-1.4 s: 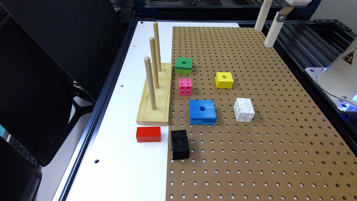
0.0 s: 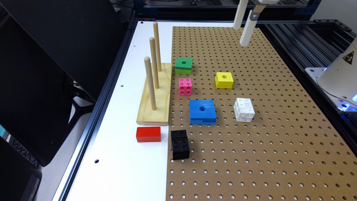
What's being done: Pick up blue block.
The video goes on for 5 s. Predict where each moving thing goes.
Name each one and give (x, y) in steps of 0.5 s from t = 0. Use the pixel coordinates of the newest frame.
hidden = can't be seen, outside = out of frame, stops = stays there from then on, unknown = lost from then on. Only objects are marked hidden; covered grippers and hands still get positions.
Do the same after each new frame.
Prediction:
gripper: (240, 31) (232, 35) (219, 41) (217, 46) (216, 52) (217, 60) (210, 79) (209, 85) (212, 87) stops

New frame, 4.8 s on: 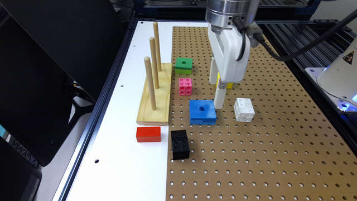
blue block: (202, 112) (202, 112) (202, 112) (202, 112) (202, 112) (203, 112) (203, 113) (203, 113) (202, 112) (203, 106) (206, 92)
gripper: (215, 89) (211, 88) (206, 99) (204, 99) (201, 104) (197, 108) (199, 110) (200, 112) (200, 111) (199, 102) (201, 91)

